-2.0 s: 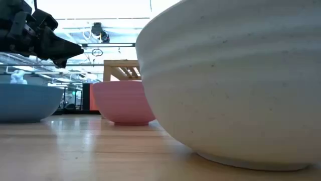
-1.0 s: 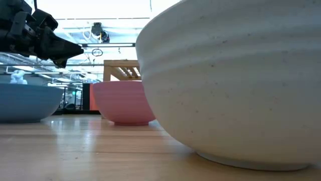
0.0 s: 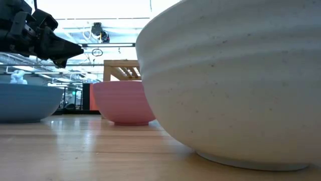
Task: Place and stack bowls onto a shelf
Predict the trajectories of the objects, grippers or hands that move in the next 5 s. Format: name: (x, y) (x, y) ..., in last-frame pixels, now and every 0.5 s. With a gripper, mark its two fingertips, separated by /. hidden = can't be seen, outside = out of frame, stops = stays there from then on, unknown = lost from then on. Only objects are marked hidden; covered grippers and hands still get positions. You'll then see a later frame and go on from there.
robot's right gripper: (252, 40)/(252, 40) (252, 40)/(252, 40) (254, 26)/(254, 26) (252, 30)/(252, 30) (241, 29)/(241, 29) (239, 31)/(239, 31) (236, 38)/(234, 40) (225, 31)/(220, 39) (197, 40)/(192, 45) (183, 48)/(178, 51) (171, 52)/(163, 51)

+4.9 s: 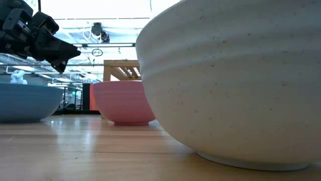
pink bowl: (131, 102) (131, 102) (131, 102) (131, 102) (131, 102) (131, 102) (131, 102) (134, 101) (141, 98) (144, 77) (163, 33)
robot's right gripper: (175, 56)/(168, 55) (158, 67)/(151, 64) (160, 84)/(153, 81) (163, 85)/(155, 81) (165, 89)/(156, 85) (163, 87)/(153, 83) (162, 87)/(152, 83) (152, 105)/(143, 100) (147, 109)/(147, 109) (149, 86)/(148, 86) (165, 34)/(165, 34)

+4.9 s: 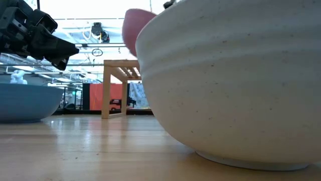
pink bowl: (157, 39) (188, 6) hidden hidden hidden hidden hidden hidden hidden hidden hidden
robot's right gripper: (161, 44)/(161, 44) (185, 12)/(185, 12) (198, 20)/(198, 20) (201, 28)/(201, 28) (197, 40)/(197, 40) (196, 53)/(196, 53) (200, 56)/(200, 56) stops

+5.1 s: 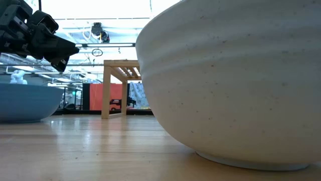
robot's left gripper: (78, 51)/(74, 47) (78, 51)/(74, 47) (78, 51)/(74, 47) (78, 51)/(74, 47) (78, 51)/(74, 47) (78, 52)/(74, 47) (78, 52)/(74, 47) (78, 51)/(74, 47) (76, 50)/(71, 45) (74, 48)/(69, 43) (71, 43)/(65, 38)
robot's right gripper: (202, 57)/(201, 58) (199, 63)/(198, 63) (203, 60)/(203, 60) (203, 59)/(201, 59) (200, 56)/(198, 56) (207, 33)/(205, 33) (235, 17)/(232, 19) (251, 1)/(247, 6) (253, 15)/(246, 21) (243, 34)/(231, 44) (230, 53)/(219, 64)

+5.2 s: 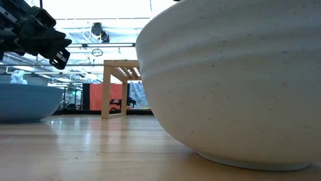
white speckled bowl: (248, 80) (248, 80) (248, 79) (259, 72) (278, 69) (275, 20) (240, 2) hidden hidden hidden (191, 7)
robot's left gripper: (69, 42)/(63, 37) (64, 37)/(57, 32) (64, 37)/(57, 31) (65, 37)/(57, 31) (65, 32)/(58, 26) stops
robot's right gripper: (215, 45)/(206, 58) (209, 73)/(201, 81) (207, 94)/(199, 100) (208, 103)/(200, 109) (213, 109)/(212, 110) (213, 58)/(213, 59) outside outside outside outside (189, 11)/(189, 11)

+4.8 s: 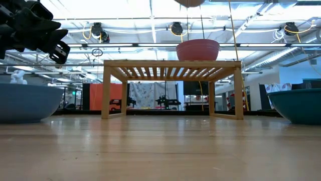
white speckled bowl: (190, 0) (193, 17) (196, 22) (198, 28) (201, 33) (199, 33) (198, 33) (196, 39) (195, 44) (195, 46) (195, 48)
robot's right gripper: outside (196, 28)/(196, 28) (201, 43)/(201, 43) (200, 42)/(200, 43) (201, 50)/(201, 50) (200, 50)/(200, 50) (197, 49)/(197, 49) (196, 57)/(196, 57) (194, 56)/(194, 57) (193, 55)/(194, 57) (193, 42)/(194, 44)

